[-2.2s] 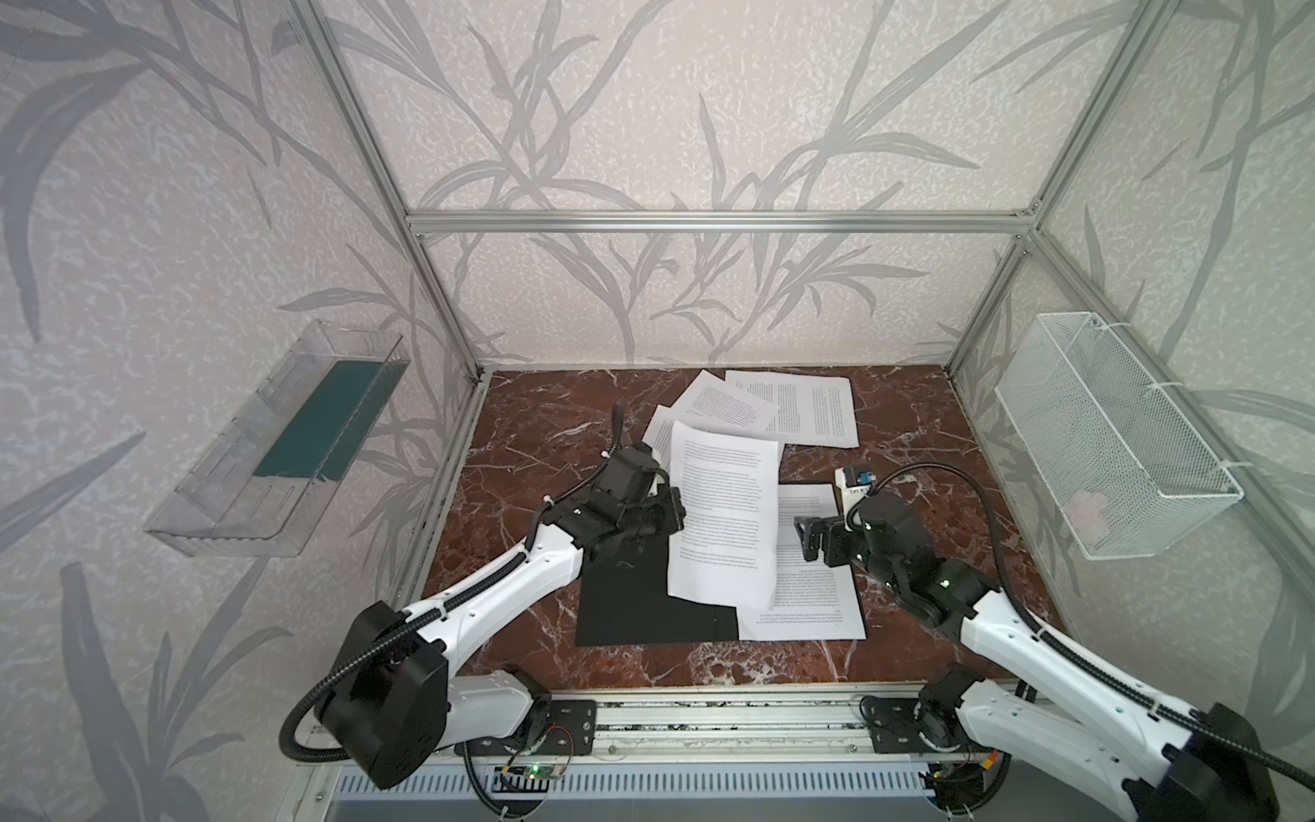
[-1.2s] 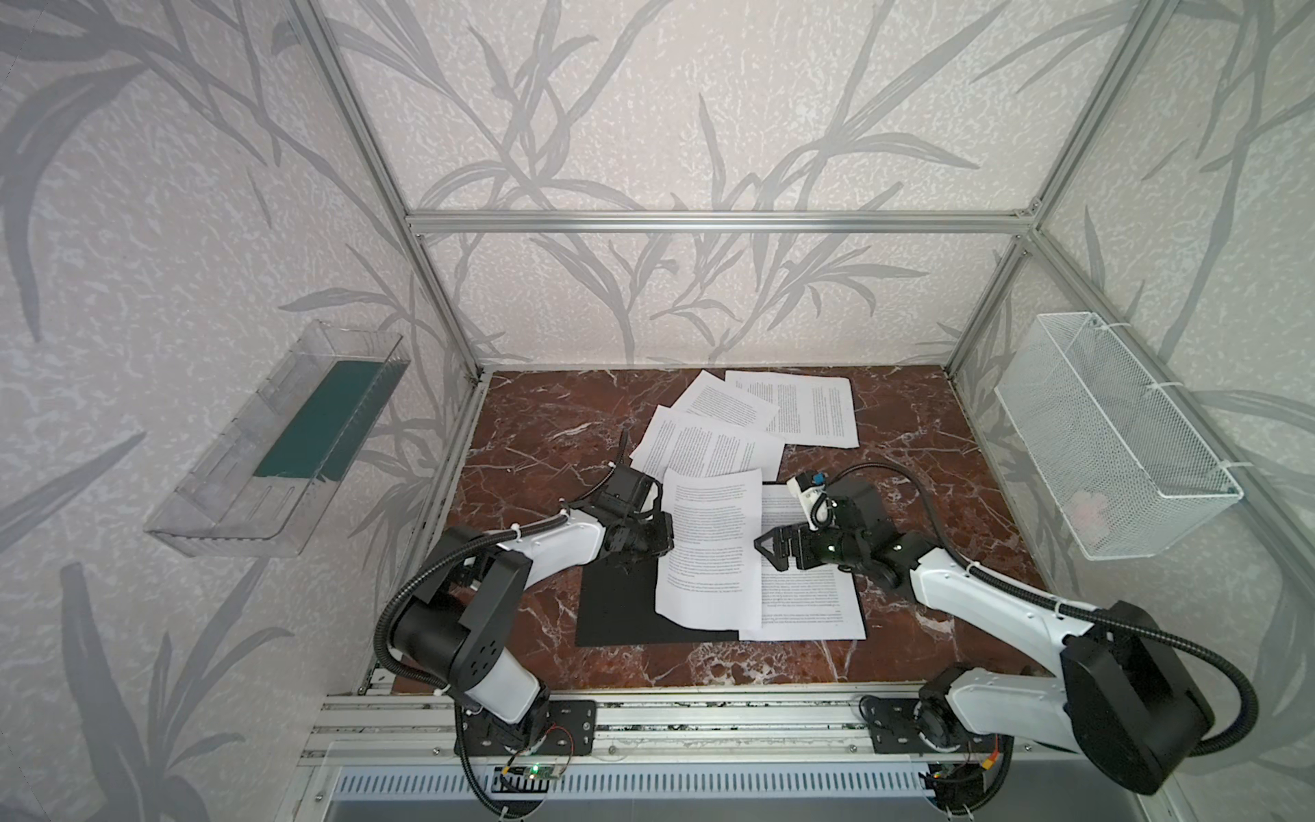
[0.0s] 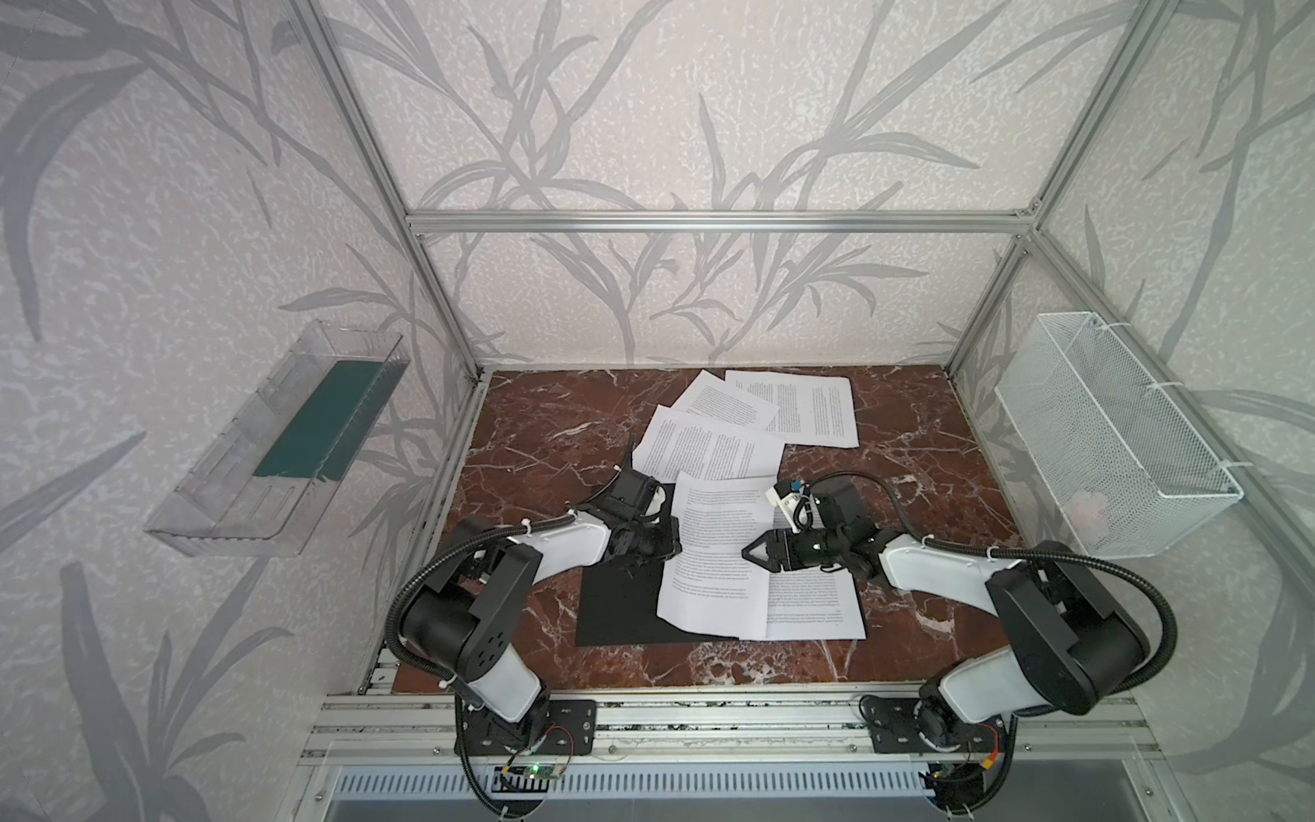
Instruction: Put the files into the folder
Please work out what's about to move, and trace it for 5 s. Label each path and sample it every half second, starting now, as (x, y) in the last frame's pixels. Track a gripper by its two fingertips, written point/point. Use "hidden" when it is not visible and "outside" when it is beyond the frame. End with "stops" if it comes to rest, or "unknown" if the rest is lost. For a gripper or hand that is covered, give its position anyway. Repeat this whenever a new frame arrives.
printed white sheet: (719, 555) (718, 551) (743, 541) (766, 538) (784, 547) (795, 553) stops
robot's left gripper: (680, 549)/(681, 549) (680, 551)/(682, 550) (660, 541)/(698, 529) (624, 535)/(665, 526) (625, 541)/(667, 531) stops
robot's right gripper: (743, 554)/(759, 552) (748, 552)/(749, 552) (774, 544)/(775, 544) (818, 533)/(820, 533) (842, 546)/(845, 546) (829, 542)/(831, 541) (823, 545)/(825, 544) stops

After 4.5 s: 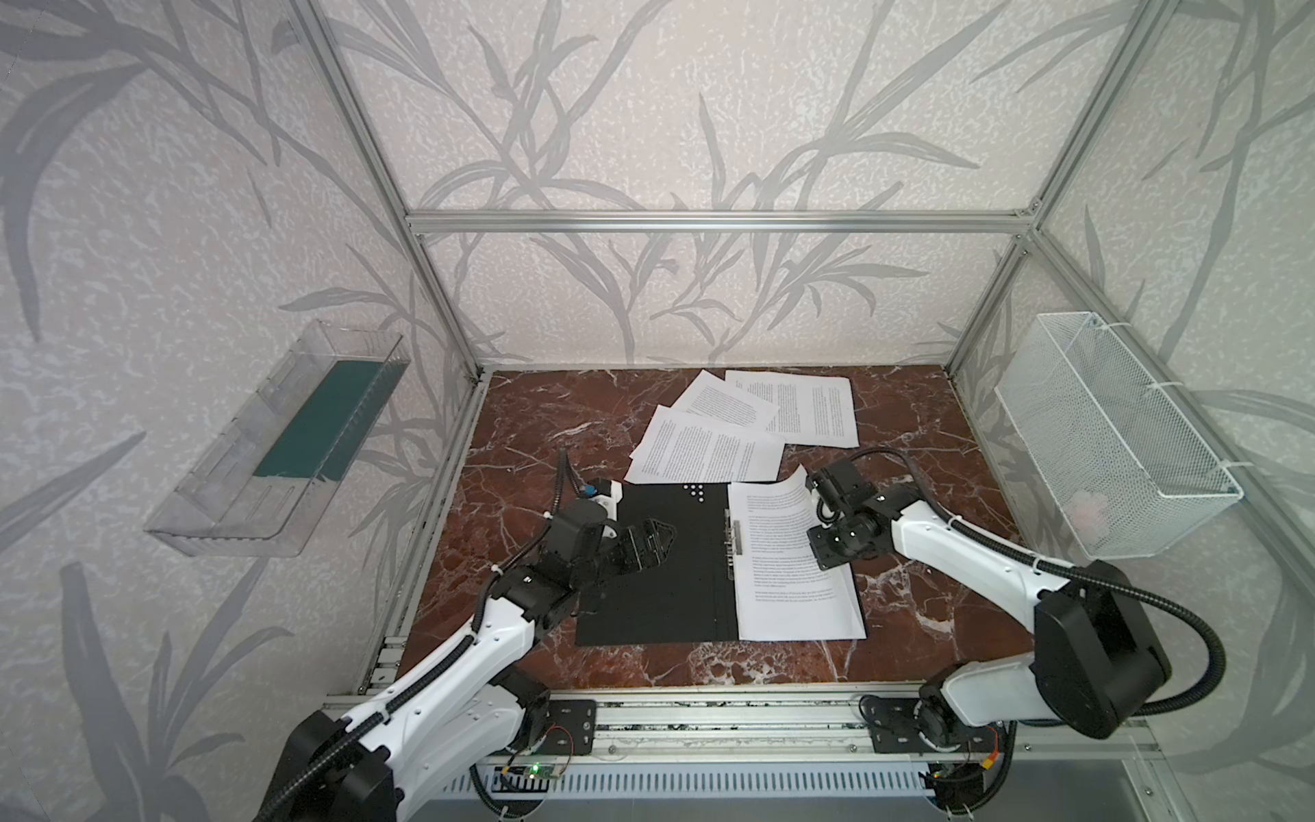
robot's left gripper: (633, 542)/(675, 532) (633, 542)/(675, 532) (634, 543)/(675, 533) (634, 539)/(675, 530) (645, 515)/(687, 496) (635, 416)/(672, 405) (629, 413)/(656, 401) (650, 421)/(672, 407) (664, 428)/(682, 413) (675, 433)/(690, 426) (688, 426)/(701, 427)
robot's right gripper: (824, 551)/(826, 551) (822, 553)/(824, 552) (817, 555)/(828, 551) (810, 541)/(856, 527) (797, 522)/(844, 511) (786, 537)/(827, 526) (786, 534)/(826, 522) (784, 537)/(824, 524) stops

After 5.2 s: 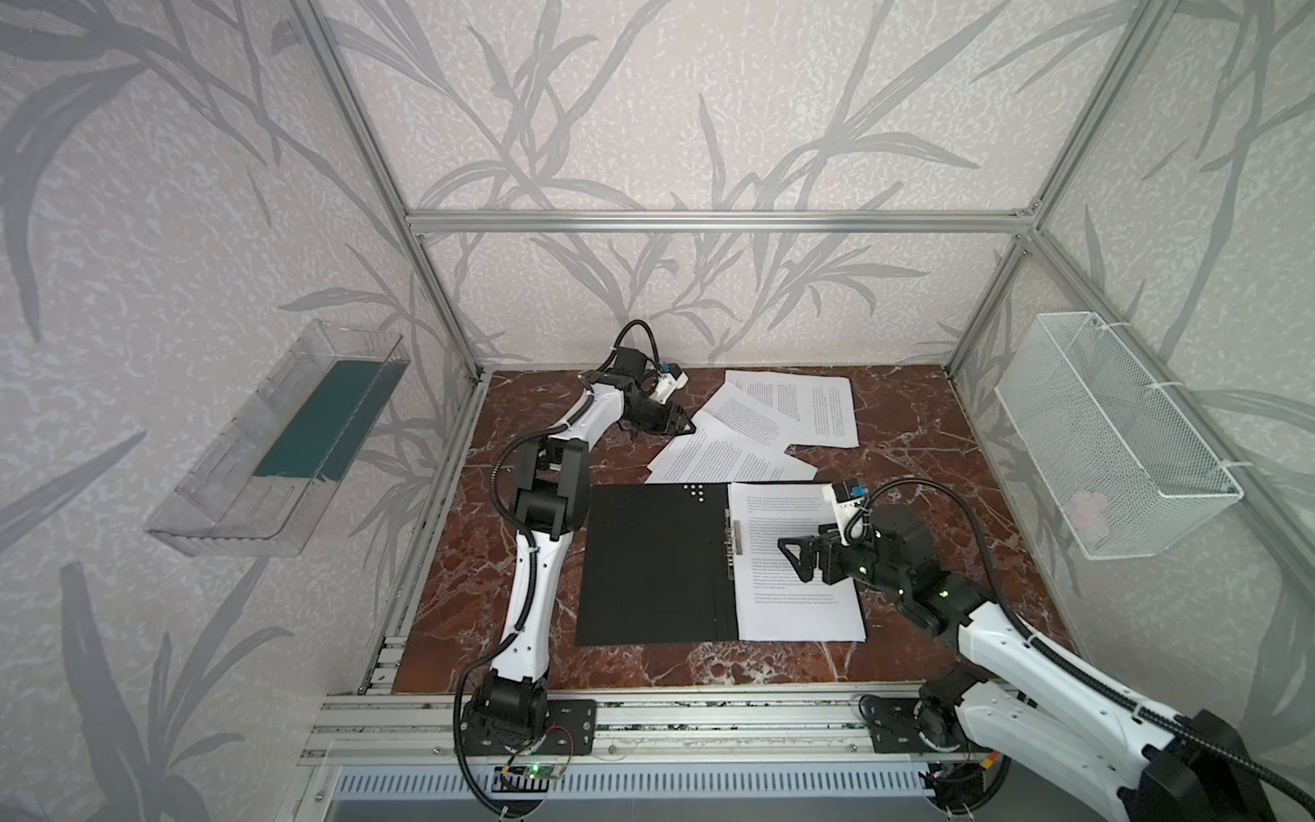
printed white sheet: (732, 462) (732, 462) (732, 462) (732, 462) (732, 462) (732, 462) (726, 461) (716, 459) (713, 458) (711, 455) (708, 444)
robot's left gripper: (686, 427)/(697, 429) (694, 430)/(695, 430) (684, 425)/(685, 425) (681, 393)/(697, 395) (675, 417)/(700, 421) (667, 423)/(690, 424) (676, 425)/(698, 425) (658, 421)/(679, 419) (664, 424)/(680, 424) (670, 425)/(677, 425) (675, 412)/(676, 412)
robot's right gripper: (779, 543)/(817, 530) (778, 544)/(817, 530) (779, 543)/(817, 530) (780, 541)/(819, 527) (788, 486)/(832, 492) (781, 470)/(820, 481) (771, 461)/(806, 473) (747, 449)/(778, 459) (744, 447)/(774, 458) (744, 447)/(773, 458) (757, 438)/(795, 448)

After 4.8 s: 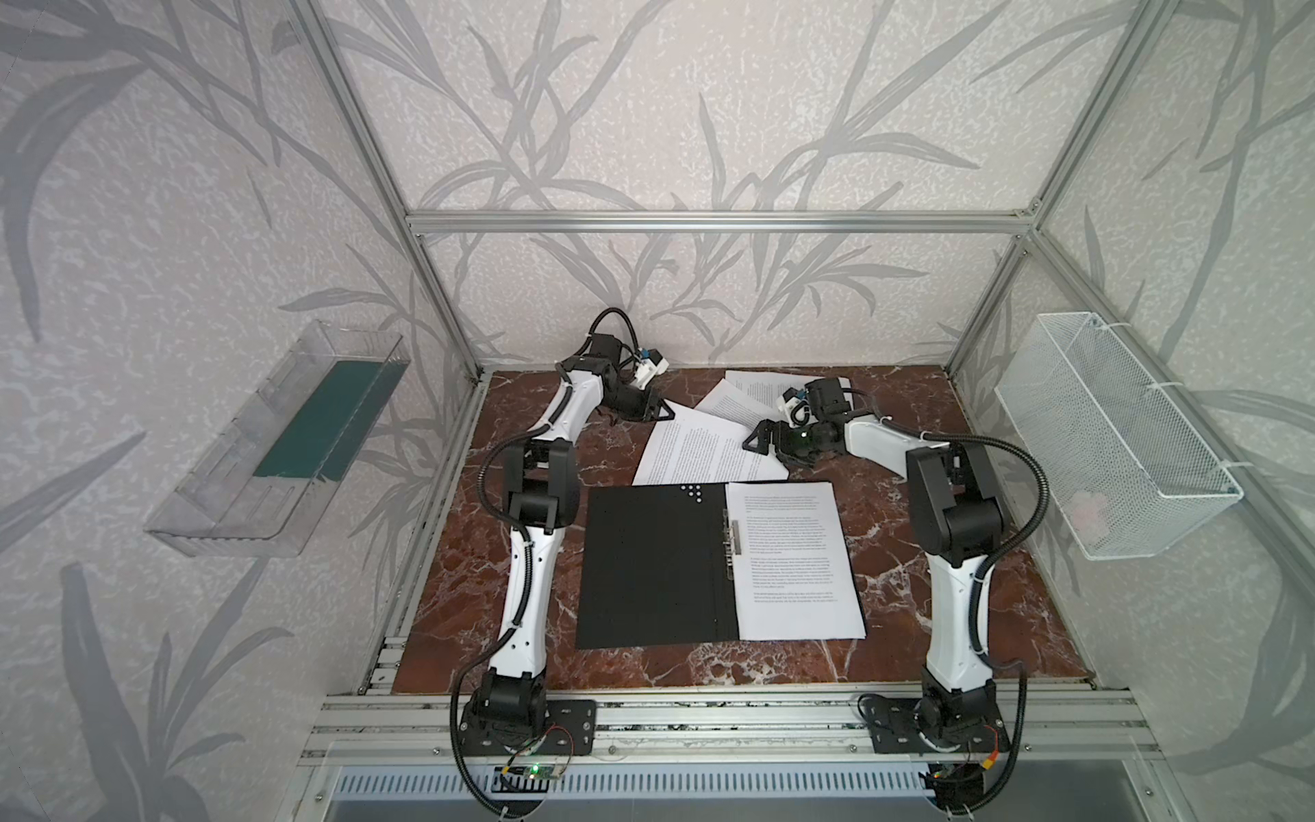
printed white sheet: (709, 450) (707, 436) (716, 391) (745, 416) (768, 469) (719, 545) (729, 553) (735, 562) (742, 564) stops
robot's left gripper: (674, 414)/(675, 414) (667, 387)/(668, 387) (683, 339)/(684, 339) (799, 379)/(800, 379) (710, 443)/(711, 443) (645, 543)/(646, 543) (651, 563)/(653, 562) (662, 567)/(664, 567) stops
robot's right gripper: (744, 445)/(775, 457) (794, 411)/(839, 418) (816, 484)/(864, 487) (830, 497)/(880, 502) (829, 497)/(880, 501) (803, 513)/(847, 514) (777, 551)/(818, 552) (751, 567)/(789, 571) (755, 572)/(789, 581) (744, 577)/(768, 585) (751, 578)/(760, 581)

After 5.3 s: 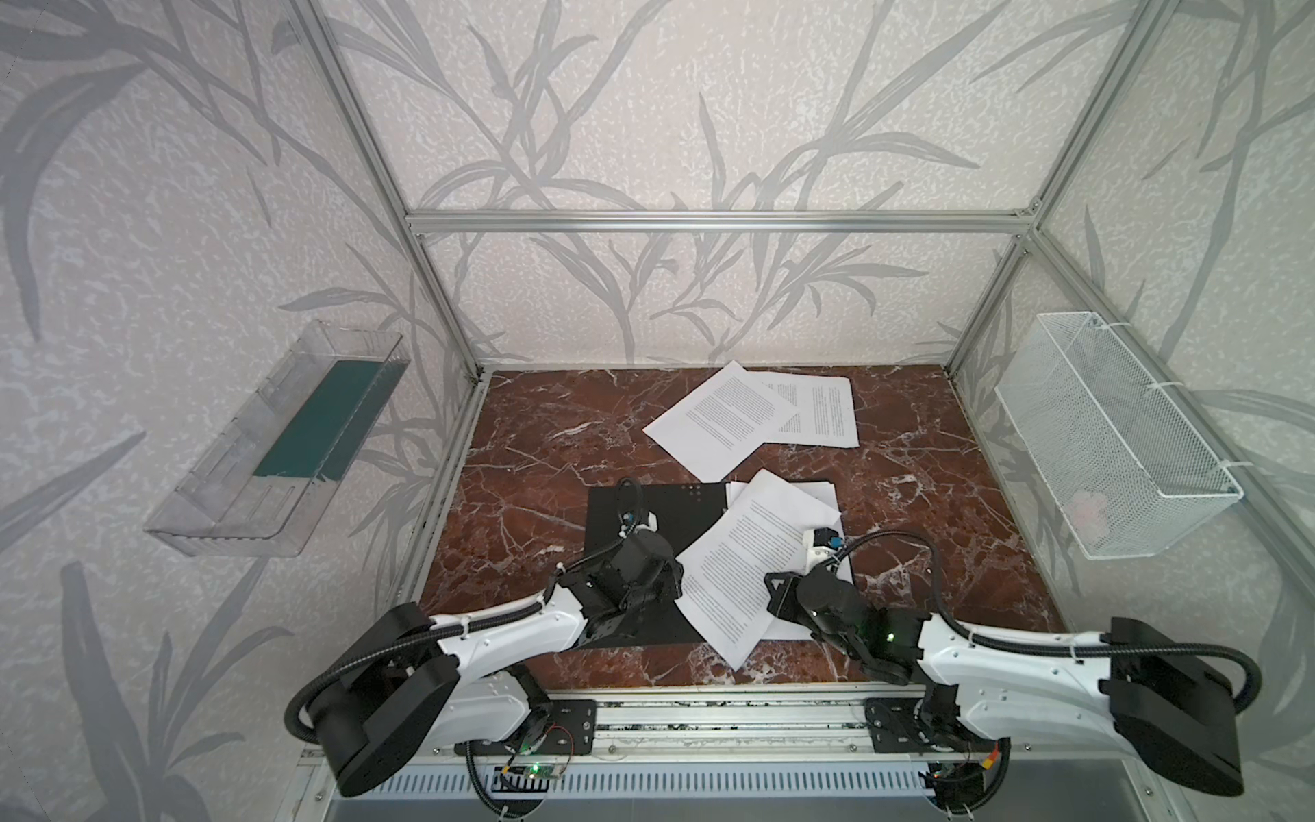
printed white sheet: (754, 565) (793, 534) (796, 548) (797, 553) (793, 555) stops
robot's left gripper: (666, 572)/(682, 569) (649, 546)/(690, 548) (653, 555)/(696, 556) (656, 558)/(699, 560) stops
robot's right gripper: (768, 575)/(770, 576) (811, 538)/(814, 538) (820, 538)/(822, 538) (816, 534)/(818, 533) (803, 535)/(805, 534) (809, 541)/(811, 541) (811, 547)/(813, 547) (808, 547)/(810, 547) (804, 551)/(806, 551) (804, 553)/(806, 552) (785, 557)/(829, 544)

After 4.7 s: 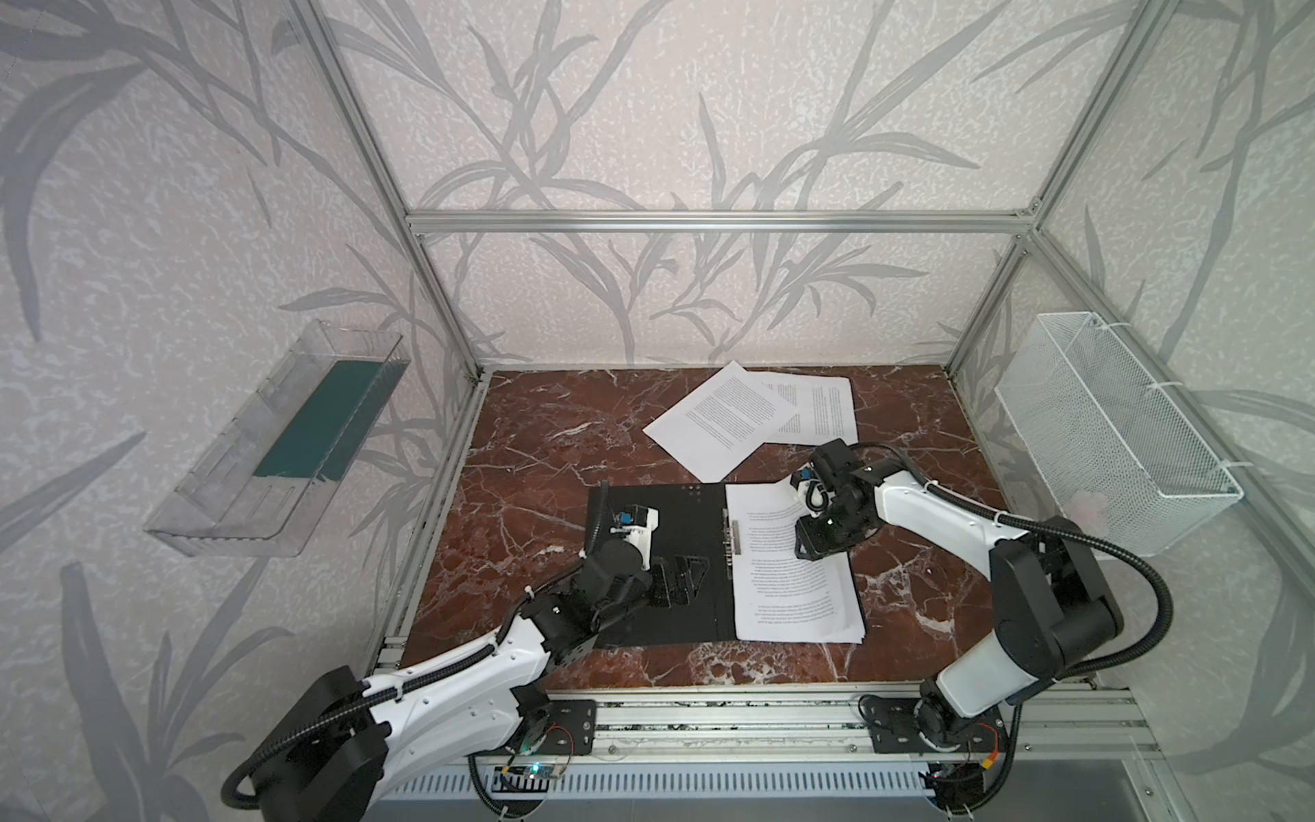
printed white sheet: (721, 421) (721, 421) (721, 421) (721, 421) (721, 421) (721, 421) (721, 421) (721, 421) (748, 434) (764, 444) (764, 444)
robot's left gripper: (664, 561)/(706, 562) (664, 561)/(706, 562) (664, 562)/(706, 563) (656, 557)/(699, 556) (624, 533)/(671, 524) (625, 454)/(664, 436) (635, 390)/(667, 384) (646, 421)/(674, 414) (679, 443)/(705, 434) (692, 450)/(715, 441) (690, 433)/(718, 427)
robot's right gripper: (797, 555)/(815, 550) (784, 551)/(828, 539) (784, 551)/(828, 539) (801, 486)/(852, 474) (819, 468)/(873, 466) (808, 524)/(853, 519) (793, 522)/(834, 518) (792, 522)/(833, 518) (792, 524)/(835, 522) (801, 458)/(841, 473) (806, 446)/(842, 465)

